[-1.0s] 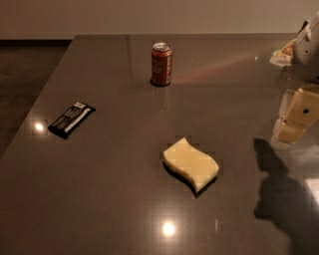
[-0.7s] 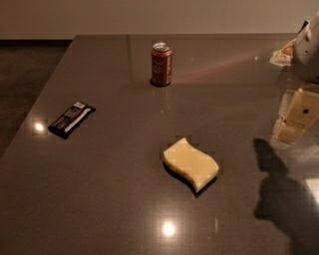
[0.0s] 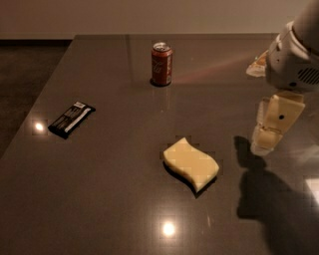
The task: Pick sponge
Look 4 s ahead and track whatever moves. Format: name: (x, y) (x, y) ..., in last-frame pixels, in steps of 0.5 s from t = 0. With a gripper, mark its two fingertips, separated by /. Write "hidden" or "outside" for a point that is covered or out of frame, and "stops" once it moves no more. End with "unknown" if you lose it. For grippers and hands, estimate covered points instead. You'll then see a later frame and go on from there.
yellow sponge: (191, 166) (191, 166) (191, 166) (191, 166) (190, 167) (191, 165) (194, 155) (197, 127) (200, 99)
robot gripper: (258, 151)/(249, 72) (237, 170)/(226, 91) (217, 191)/(205, 112) (203, 203)/(194, 126) (195, 199)/(190, 138) (191, 185)/(190, 144) (193, 168)/(193, 136) (197, 140)/(196, 110) (201, 112)/(198, 83)

